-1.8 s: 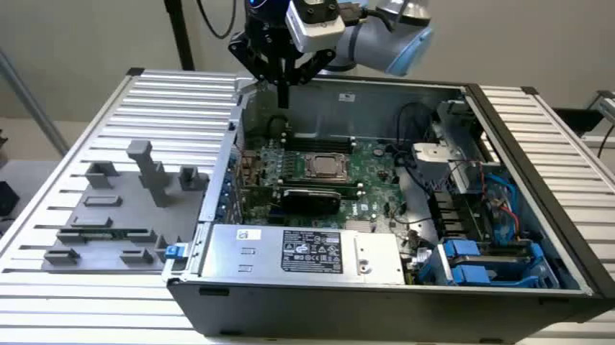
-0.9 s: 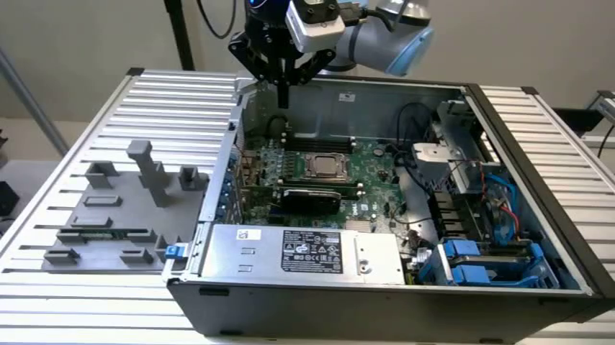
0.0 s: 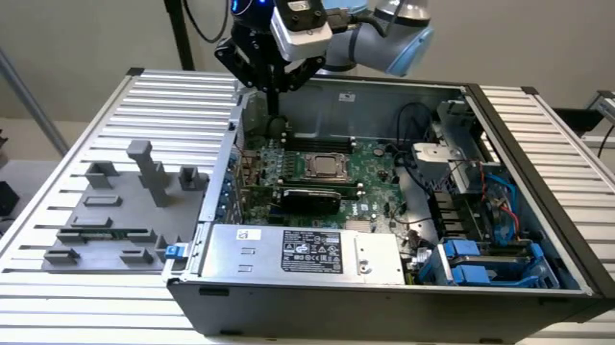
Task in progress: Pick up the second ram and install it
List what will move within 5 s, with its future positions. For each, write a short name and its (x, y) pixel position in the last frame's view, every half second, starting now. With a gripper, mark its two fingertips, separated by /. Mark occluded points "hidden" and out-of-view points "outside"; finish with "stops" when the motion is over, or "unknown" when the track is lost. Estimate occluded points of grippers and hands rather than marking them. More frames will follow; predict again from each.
gripper: (275, 112)/(275, 112) (258, 116)/(258, 116) (241, 118)/(240, 118) (223, 119)/(223, 119) (205, 120)/(205, 120) (187, 120)/(187, 120) (170, 120)/(169, 120) (151, 122)/(151, 122) (133, 125)/(133, 124) (115, 128)/(115, 128) (97, 131)/(96, 131)

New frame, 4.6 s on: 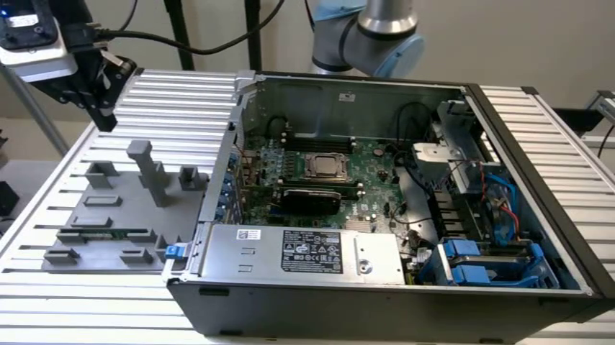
gripper: (112, 129)/(111, 128) (93, 132)/(93, 132) (75, 136)/(74, 136) (57, 140)/(57, 140) stops

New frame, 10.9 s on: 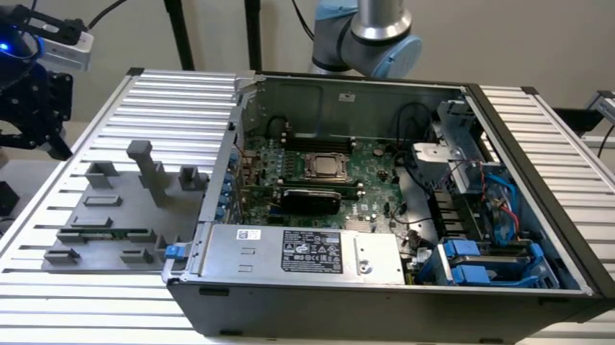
gripper: (65, 158)/(64, 158) (67, 159)/(67, 160) (66, 161)/(66, 162) (66, 163)/(65, 163) (65, 165)/(65, 165) (64, 167)/(64, 167) (62, 172)/(62, 172) (61, 174)/(60, 175) (59, 177)/(59, 178) (62, 174)/(56, 181) (66, 168)/(51, 187)

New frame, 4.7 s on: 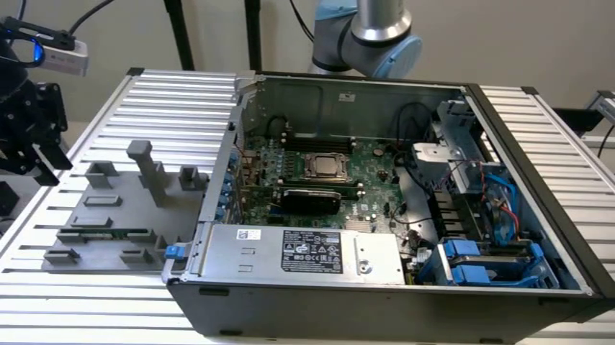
gripper: (64, 172)/(54, 183) (66, 168)/(51, 187) (66, 168)/(51, 187) (66, 168)/(51, 187) (66, 168)/(51, 187) (69, 172)/(55, 190) (73, 176)/(59, 195) (77, 179)/(63, 198) (83, 182)/(70, 200) (89, 184)/(77, 202) (95, 188)/(83, 205)

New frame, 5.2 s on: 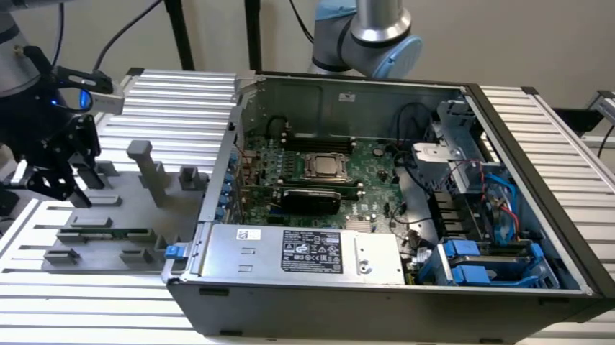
gripper: (97, 189)/(86, 207) (102, 194)/(91, 212) (105, 200)/(94, 217) (107, 205)/(97, 223) (109, 210)/(99, 227) (111, 214)/(101, 232) (112, 218)/(103, 236) (111, 221)/(101, 239) (112, 224)/(103, 242) stops

